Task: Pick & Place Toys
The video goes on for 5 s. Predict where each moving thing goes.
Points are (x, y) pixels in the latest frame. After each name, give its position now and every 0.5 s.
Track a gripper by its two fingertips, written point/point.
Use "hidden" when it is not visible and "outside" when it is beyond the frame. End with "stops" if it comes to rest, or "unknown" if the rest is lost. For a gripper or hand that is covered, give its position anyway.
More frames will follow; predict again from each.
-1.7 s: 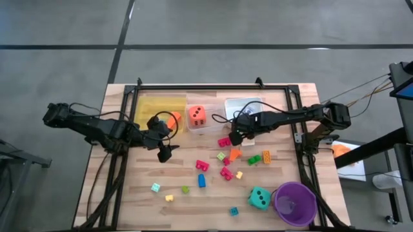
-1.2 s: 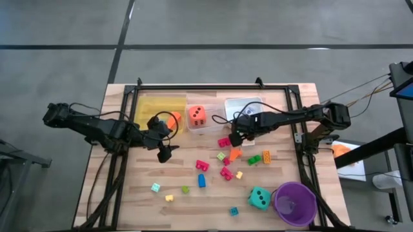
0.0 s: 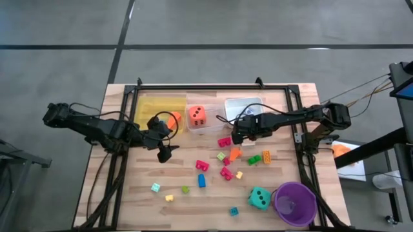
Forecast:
robot's right gripper: (240, 138)/(254, 135) (240, 137)/(255, 135) (240, 140)/(255, 137) (242, 141)/(253, 138) (242, 142)/(251, 135) (242, 122)/(245, 110) (239, 113)/(245, 103) (240, 115)/(246, 107) (240, 117)/(248, 111) (235, 120)/(244, 114) (235, 121)/(244, 116)

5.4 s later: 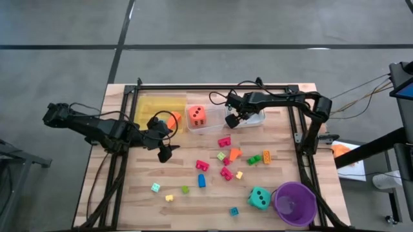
robot's left gripper: (173, 132)/(179, 146) (173, 132)/(179, 146) (173, 132)/(179, 146) (173, 132)/(179, 146) (173, 132)/(179, 147) (173, 132)/(179, 147) (173, 132)/(179, 147) (177, 135)/(183, 150) (181, 158)/(181, 174) (186, 174)/(179, 189) (189, 183)/(180, 197)
robot's right gripper: (235, 122)/(244, 117) (234, 123)/(245, 117) (235, 121)/(244, 116) (237, 120)/(246, 114) (238, 122)/(248, 115) (238, 121)/(249, 114) (240, 118)/(251, 111) (243, 125)/(254, 116) (232, 148)/(240, 135) (230, 150)/(236, 137) (230, 150)/(236, 137)

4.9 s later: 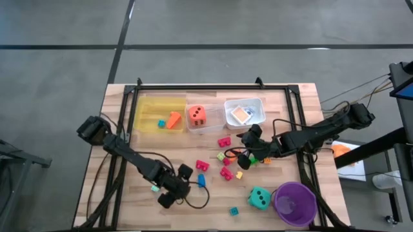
robot's left gripper: (189, 183)/(180, 197) (189, 185)/(183, 194) (187, 188)/(185, 191) (184, 178)/(183, 182) (175, 120)/(177, 123) (157, 111)/(160, 113) (152, 116)/(155, 118) (150, 122)/(153, 123) (151, 122)/(155, 124) (152, 124)/(156, 126) (145, 121)/(155, 126)

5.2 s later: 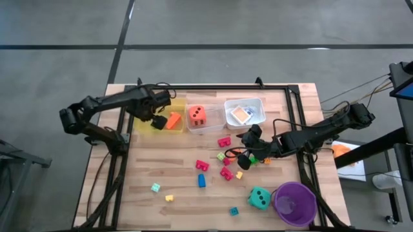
robot's left gripper: (143, 119)/(153, 124) (145, 129)/(153, 138) (152, 157)/(154, 170) (153, 170)/(153, 183) stops
robot's right gripper: (230, 150)/(236, 137) (230, 150)/(236, 137) (234, 170)/(233, 154) (240, 181)/(239, 164) (244, 213)/(241, 196) (238, 207)/(241, 191) (250, 215)/(252, 198) (248, 203)/(257, 190) (250, 203)/(259, 189) (251, 202)/(259, 187) (251, 201)/(261, 186)

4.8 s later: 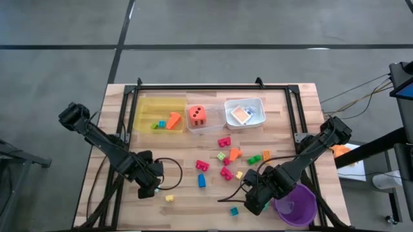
large teal die: (259, 198) (259, 198) (259, 198) (259, 198) hidden hidden hidden hidden hidden (250, 187) (239, 163)
robot's right gripper: (252, 201)/(260, 187) (252, 199)/(262, 185) (256, 203)/(264, 187) (254, 202)/(262, 185) (257, 205)/(263, 187) (258, 207)/(263, 189) (256, 208)/(261, 191) (255, 207)/(261, 190) (256, 206)/(260, 192) (252, 207)/(257, 194) (248, 197)/(252, 182)

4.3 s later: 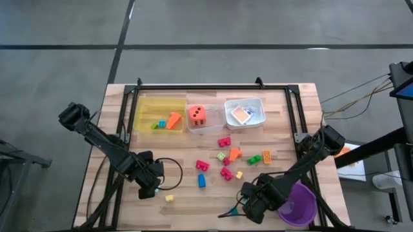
large teal die: (254, 197) (243, 173) (233, 148) (223, 121) (218, 115) (214, 110) (214, 113) (213, 116) stops
robot's left gripper: (154, 171)/(154, 184) (154, 171)/(154, 184) (154, 171)/(154, 184) (160, 151)/(163, 164) stops
robot's right gripper: (253, 207)/(258, 194) (251, 205)/(256, 191) (237, 175)/(240, 160) (222, 128)/(223, 114) (217, 117)/(215, 104) (215, 116)/(213, 105) (214, 120)/(212, 110) (214, 124)/(213, 114) stops

